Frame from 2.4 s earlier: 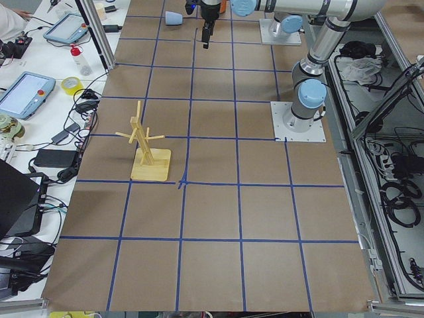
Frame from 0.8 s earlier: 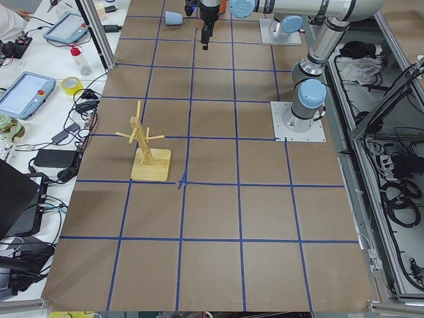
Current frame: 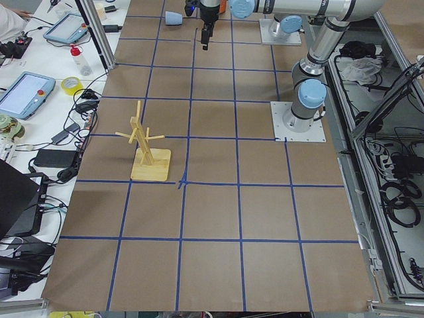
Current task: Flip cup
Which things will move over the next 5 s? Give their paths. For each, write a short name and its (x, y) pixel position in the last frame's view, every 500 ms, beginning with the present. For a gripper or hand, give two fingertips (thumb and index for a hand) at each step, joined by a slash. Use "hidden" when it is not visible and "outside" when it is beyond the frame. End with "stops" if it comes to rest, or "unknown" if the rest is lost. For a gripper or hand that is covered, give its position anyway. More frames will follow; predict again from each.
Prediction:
light blue cup: (174, 19) (174, 19) (174, 19) (174, 19) (173, 21) (172, 27) (171, 33) (170, 41) (170, 54) (171, 67) (177, 70)
robot's right gripper: outside (183, 0)/outside (174, 9)/(177, 1) (171, 20)/(175, 13) (172, 24)/(175, 17) (172, 25)/(174, 18) (173, 36)/(171, 28) (176, 47)/(169, 40) (180, 56)/(168, 52) (177, 68)/(165, 66) (183, 70)/(171, 68)

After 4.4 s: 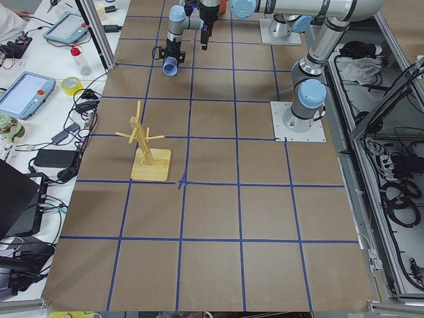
light blue cup: (170, 66) (177, 70) (181, 70) stops
robot's left gripper: (205, 50)/(209, 38) (205, 50)/(209, 38) (205, 50)/(209, 38) (205, 51)/(209, 38) (205, 51)/(209, 39) (201, 52)/(206, 40) (197, 56)/(199, 43) (201, 65)/(196, 51) (204, 71)/(192, 61) (196, 65)/(179, 61) (187, 60)/(171, 61)
robot's right gripper: (176, 68)/(164, 65) (183, 70)/(170, 68) (187, 70)/(175, 69) (190, 71)/(175, 70) (188, 66)/(173, 64) (184, 45)/(169, 41) (186, 14)/(172, 7) (190, 0)/outside outside outside outside

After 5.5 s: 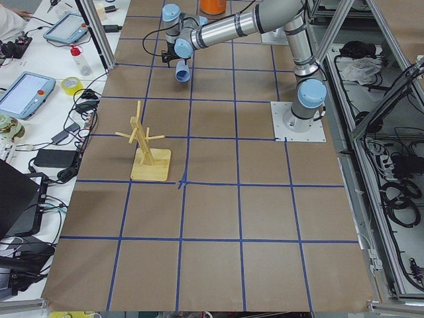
light blue cup: (183, 71) (183, 71) (183, 71) (183, 71) (181, 68) (178, 66) (175, 70) (169, 82) (164, 93) (160, 104) (158, 111)
bystander's hand: (28, 18)/(33, 15) (28, 18)/(33, 15) (28, 18)/(33, 15) (28, 18)/(33, 15) (28, 18)/(33, 15) (28, 18)/(33, 15) (24, 15)/(33, 7) (45, 12)/(53, 6) (63, 9)/(72, 6) outside outside
robot's left gripper: (185, 66)/(170, 68) (188, 66)/(174, 69) (190, 69)/(175, 71) (191, 74)/(177, 76) (188, 74)/(175, 75) (184, 70)/(171, 70) (182, 75)/(168, 73) (177, 85)/(163, 81) (168, 100)/(157, 95) (159, 111)/(149, 108) (157, 115)/(148, 114)

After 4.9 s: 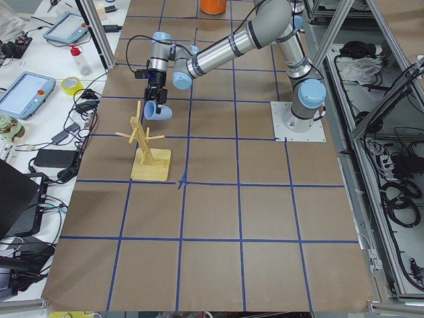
light blue cup: (158, 111) (157, 111) (157, 111) (155, 111) (153, 110) stops
robot's left gripper: (158, 114)/(149, 113) (157, 116)/(148, 117) (156, 116)/(146, 116) (160, 110)/(149, 109) (160, 106)/(147, 106) (154, 107)/(140, 106) (153, 112)/(138, 110) (153, 113)/(139, 111) (154, 111)/(140, 110) (158, 111)/(143, 110) (157, 105)/(142, 103)

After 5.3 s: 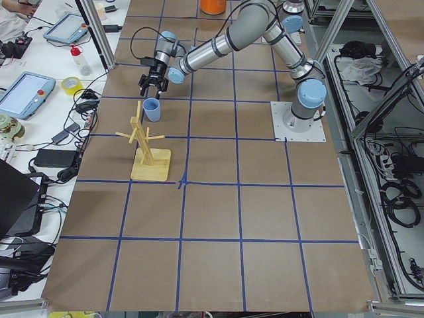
robot's left gripper: (156, 99)/(142, 96) (156, 85)/(144, 78) (160, 62)/(151, 54) (182, 52)/(174, 44) (202, 49)/(195, 40) (200, 55)/(197, 42) (198, 58)/(196, 44) (192, 58)/(189, 43) stops

